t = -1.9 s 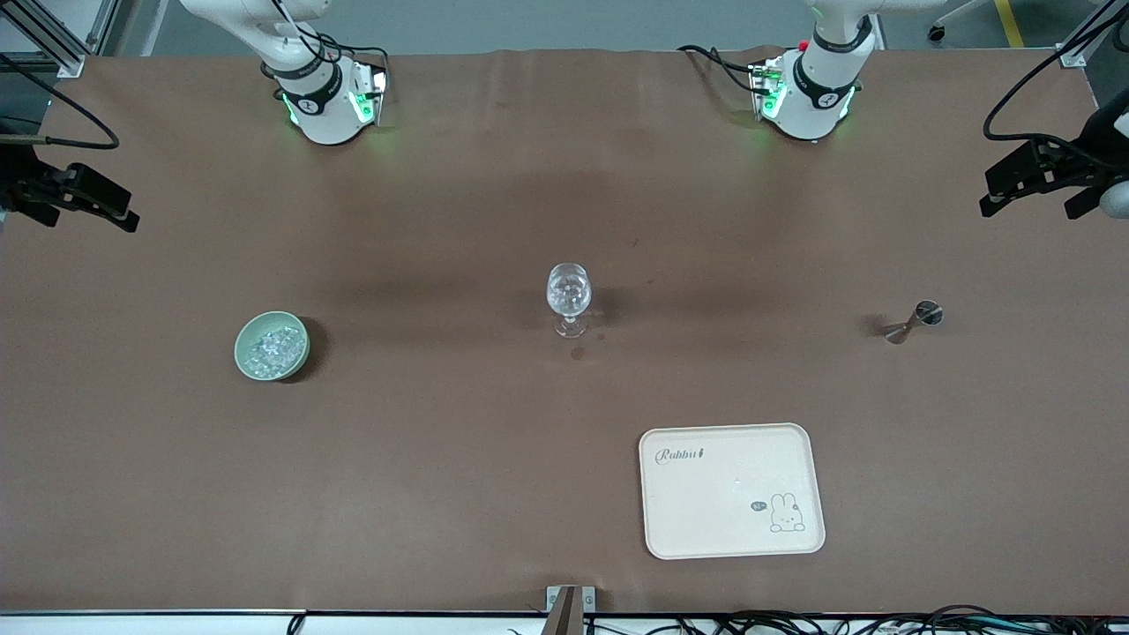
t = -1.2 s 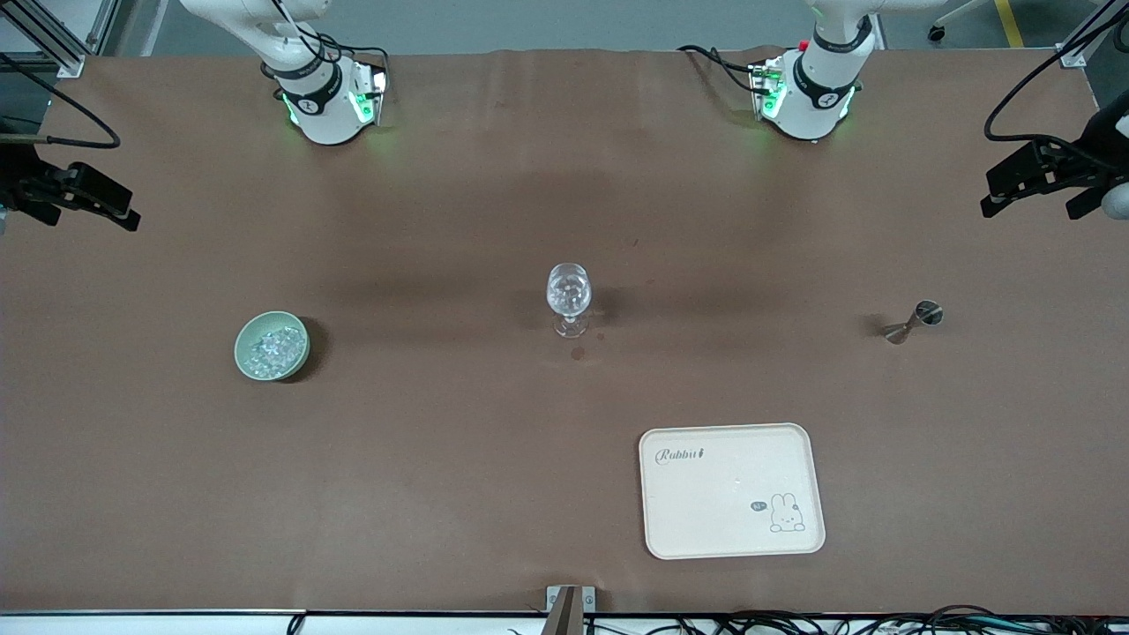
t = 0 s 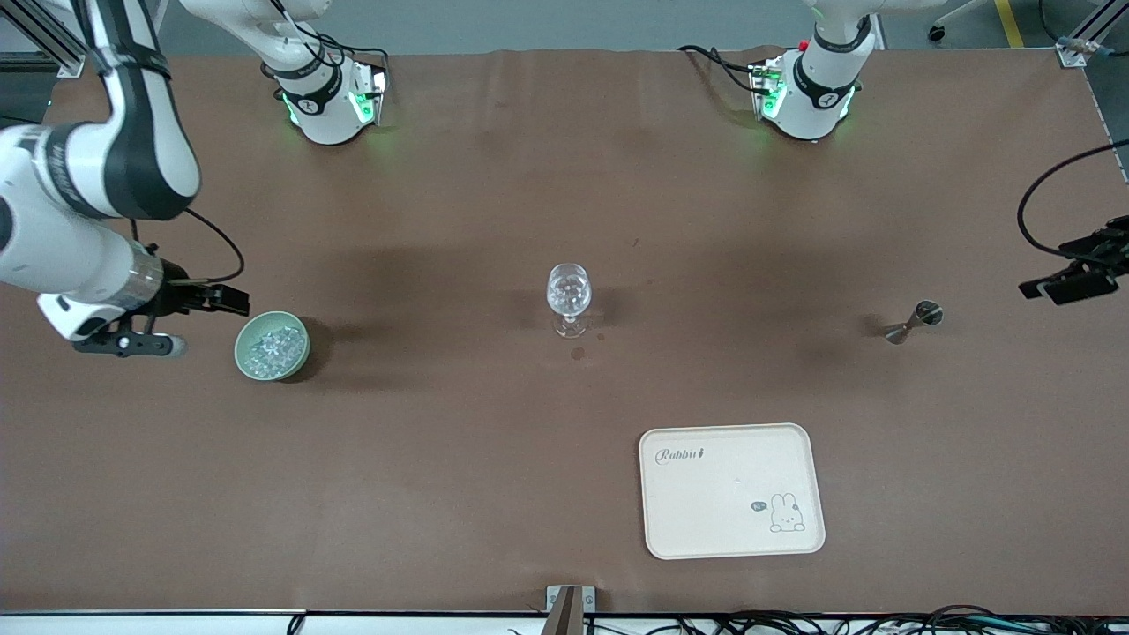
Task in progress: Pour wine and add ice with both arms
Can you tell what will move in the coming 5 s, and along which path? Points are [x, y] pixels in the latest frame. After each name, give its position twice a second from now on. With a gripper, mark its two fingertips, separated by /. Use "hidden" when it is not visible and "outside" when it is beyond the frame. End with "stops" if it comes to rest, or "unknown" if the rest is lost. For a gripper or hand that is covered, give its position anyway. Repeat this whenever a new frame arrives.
clear ice cube: [277, 346] [277, 346] [277, 346] [277, 346] [277, 346] [277, 346] [264, 349] [248, 354] [170, 327] [82, 247] [79, 241]
robot's left gripper: [1023, 290]/[1060, 254] [1044, 334]/[1041, 285] [1028, 355]/[1018, 306] [993, 360]/[984, 314] [966, 360]/[957, 318] [920, 353]/[913, 312] [915, 346]/[908, 310] [908, 341]/[902, 312] [912, 340]/[905, 311] [911, 334]/[906, 317] [900, 332]/[896, 320]
robot's right gripper: [188, 307]/[243, 309] [228, 332]/[277, 334] [243, 341]/[282, 343] [251, 344]/[281, 345] [255, 344]/[282, 346] [257, 344]/[280, 345] [262, 344]/[276, 345] [238, 349]/[251, 350] [160, 321]/[176, 322] [73, 238]/[93, 240] [72, 231]/[92, 233]

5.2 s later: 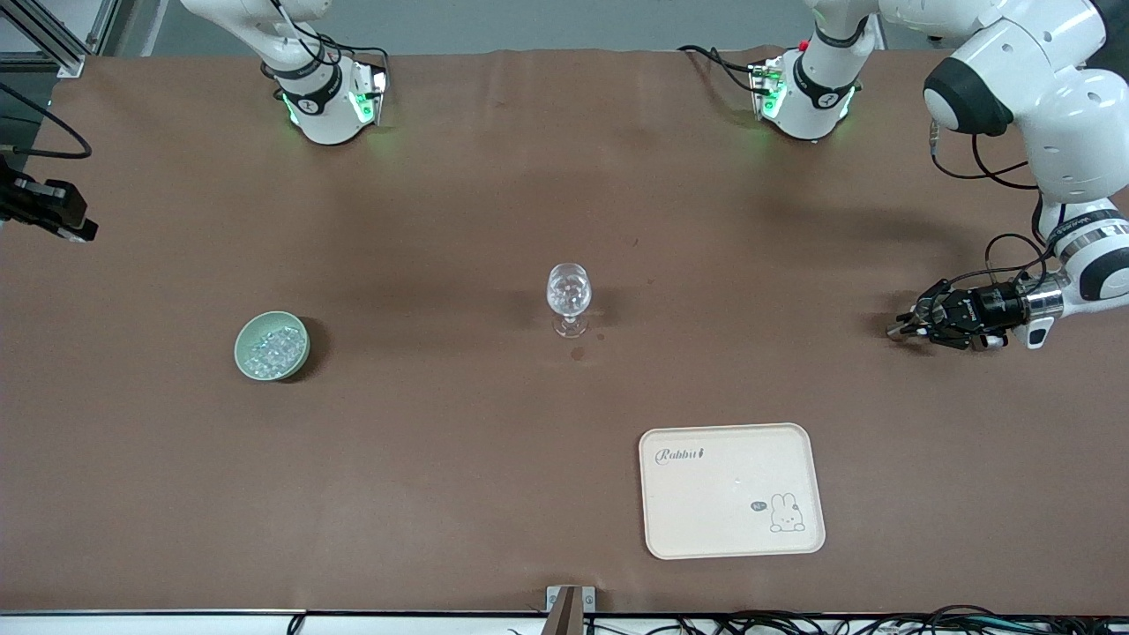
steel jigger: [914, 321] [917, 310] [903, 310] [833, 300] [737, 290] [651, 282] [625, 279] [609, 278] [601, 278] [596, 289] [603, 288]
robot's left gripper: [901, 330]/[898, 320] [914, 320]/[910, 309] [895, 323]/[892, 311] [822, 308]/[820, 295] [717, 302]/[716, 290] [640, 297]/[639, 285] [617, 294]/[617, 282] [603, 296]/[604, 285] stops

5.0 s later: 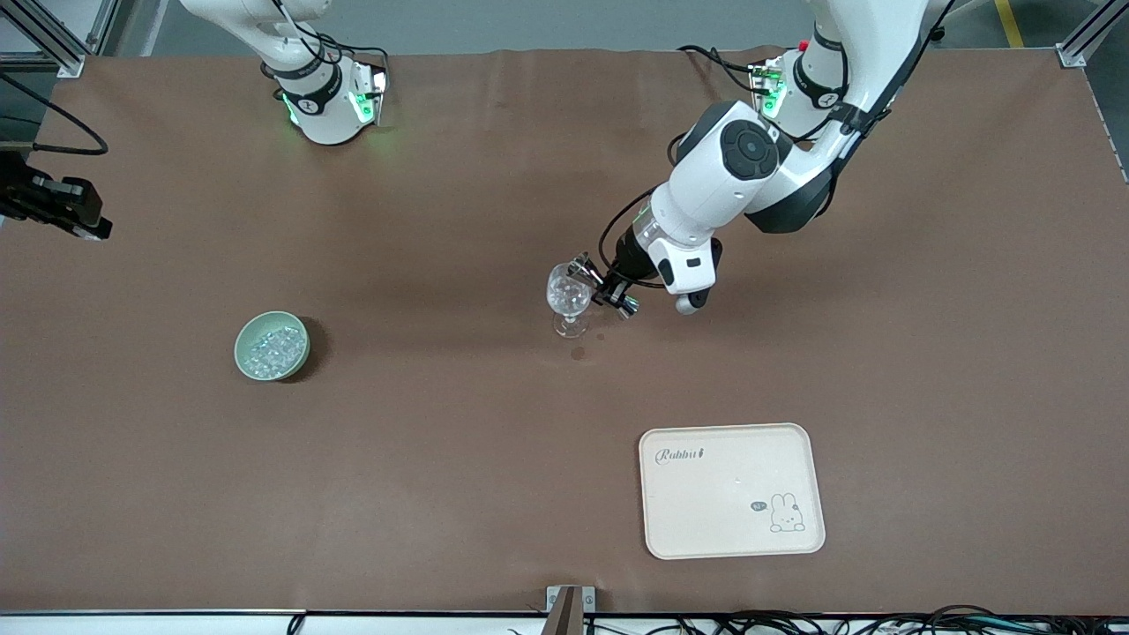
steel jigger: [603, 288] [605, 289] [594, 284] [694, 300] [826, 320] [863, 351] [826, 408] [781, 463] [769, 478] [761, 489] [762, 492]
clear ice cube: [93, 238] [93, 238] [94, 238] [115, 237] [219, 228] [384, 237] [532, 270] [577, 253] [581, 263] [583, 272] [578, 279]
robot's left gripper: [596, 299]/[600, 290] [598, 300]/[603, 290] [587, 296]/[590, 285] [675, 319]/[676, 307] [838, 327]/[836, 316] [868, 346]/[865, 336] [811, 427]/[806, 415] [772, 485]/[765, 473] [747, 499]/[739, 488] [763, 508]/[742, 480] [786, 503]/[756, 457]
robot's right gripper: [87, 230]/[107, 231] [87, 230]/[107, 231] [88, 230]/[108, 231] [94, 230]/[113, 231] [202, 221]/[222, 220] [382, 228]/[400, 228] [506, 268]/[521, 270] [553, 246]/[568, 249] [570, 258]/[584, 260] [569, 262]/[583, 264] [566, 267]/[580, 269]

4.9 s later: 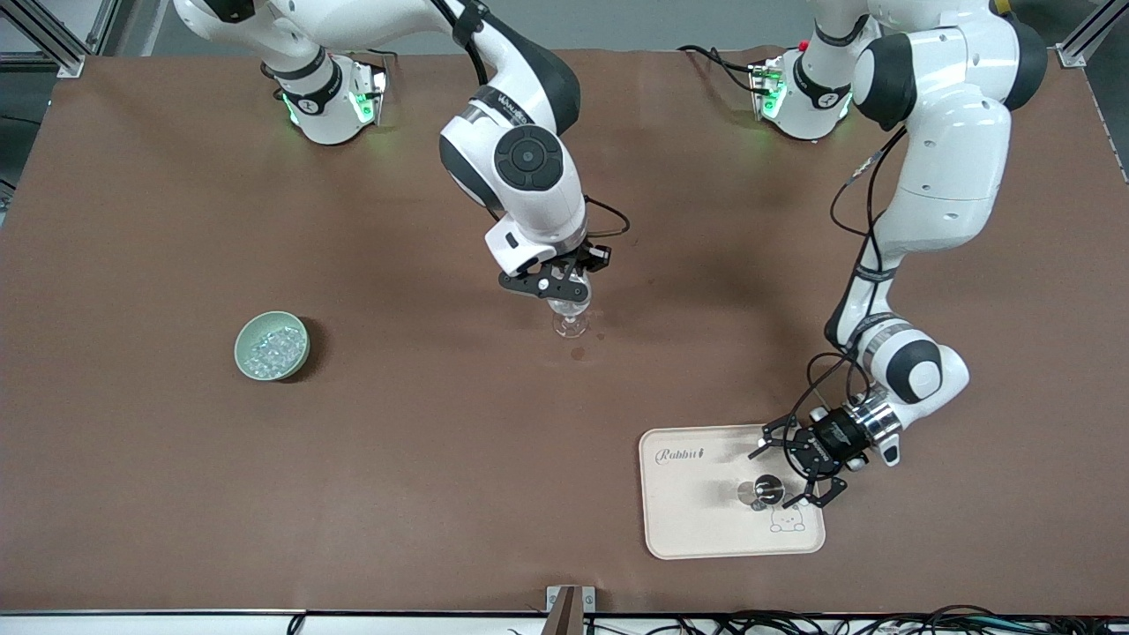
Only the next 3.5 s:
robot's left gripper: [784, 505]/[752, 460] [846, 481]/[826, 430] [924, 494]/[900, 439] [980, 471]/[970, 425] [1049, 435]/[1051, 398] [1105, 360]/outside [1047, 263]/[1124, 264] [990, 205]/[1071, 214]
robot's right gripper: [566, 267]/[580, 269] [565, 268]/[579, 270] [561, 266]/[585, 270] [502, 291]/[553, 302] [287, 291]/[351, 310] [122, 243]/[194, 259] [47, 220]/[122, 236] [29, 231]/[104, 244]

